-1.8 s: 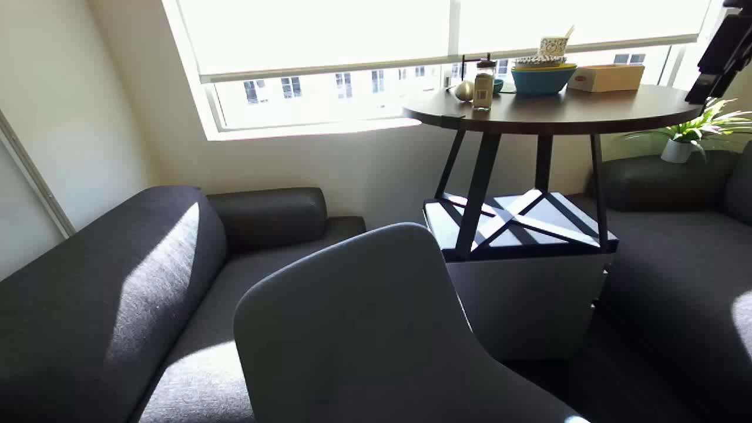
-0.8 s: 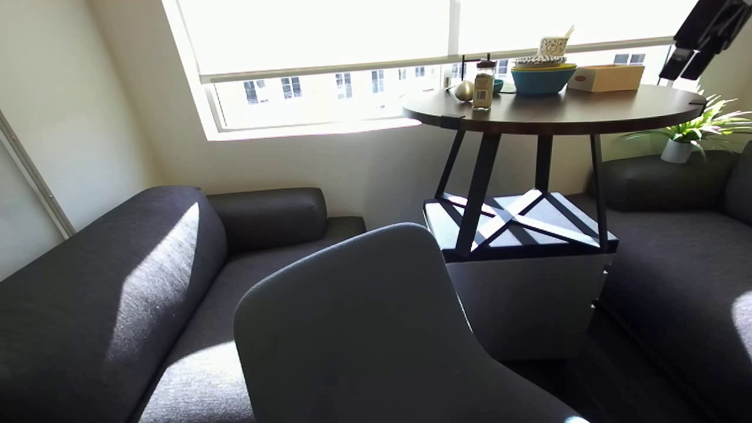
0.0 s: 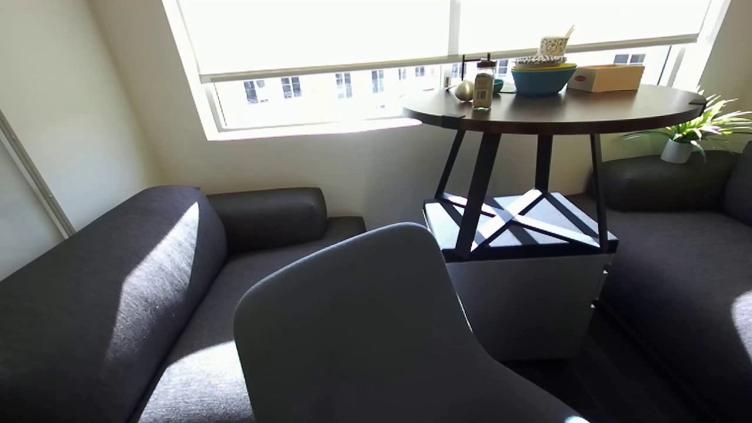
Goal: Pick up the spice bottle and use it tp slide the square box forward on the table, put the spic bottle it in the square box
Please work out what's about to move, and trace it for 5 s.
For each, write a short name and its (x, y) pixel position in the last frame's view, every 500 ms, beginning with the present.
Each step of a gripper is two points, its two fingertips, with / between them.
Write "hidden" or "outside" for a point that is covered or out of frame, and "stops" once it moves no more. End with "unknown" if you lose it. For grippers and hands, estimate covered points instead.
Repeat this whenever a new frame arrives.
spice bottle: (484, 86) (484, 86) (484, 86) (484, 86) (484, 86) (484, 86) (483, 86) (484, 80) (525, 33) (567, 4) (603, 11)
gripper: outside outside (530, 29)/(491, 26) (515, 46)/(476, 46) (502, 60)/(464, 57) (503, 67)/(466, 66) (497, 77)/(469, 77) (493, 79)/(474, 80) (530, 18)/(509, 17) outside outside

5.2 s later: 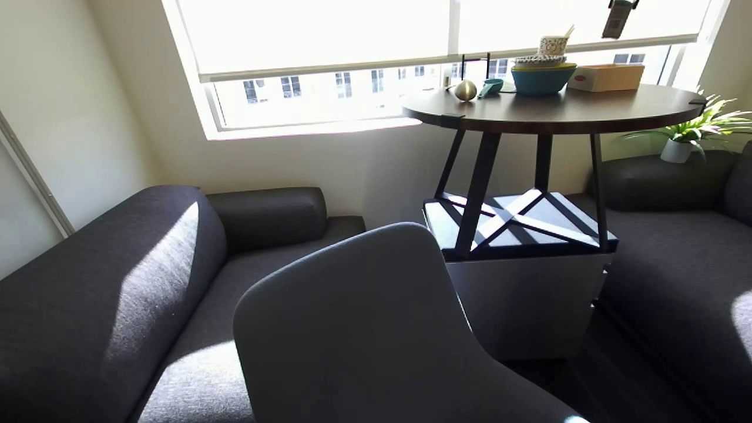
spice bottle: (618, 15) (620, 30) (607, 34) (606, 43) (606, 52) (621, 57) (647, 59) (660, 65) (664, 66) (658, 62) (651, 63)
square wooden box: (605, 78) (605, 78) (605, 78) (605, 78) (605, 78) (616, 78) (635, 80) (647, 81) (653, 82) stops
gripper: (633, 8)/(611, 7) (632, 28)/(613, 25) (618, 32)/(601, 28) (618, 36)/(603, 30) (611, 48)/(600, 41) (631, 56)/(618, 51) (663, 46)/(645, 46) (674, 54)/(654, 56) (680, 56)/(657, 59) (672, 48)/(650, 50) (675, 47)/(643, 48)

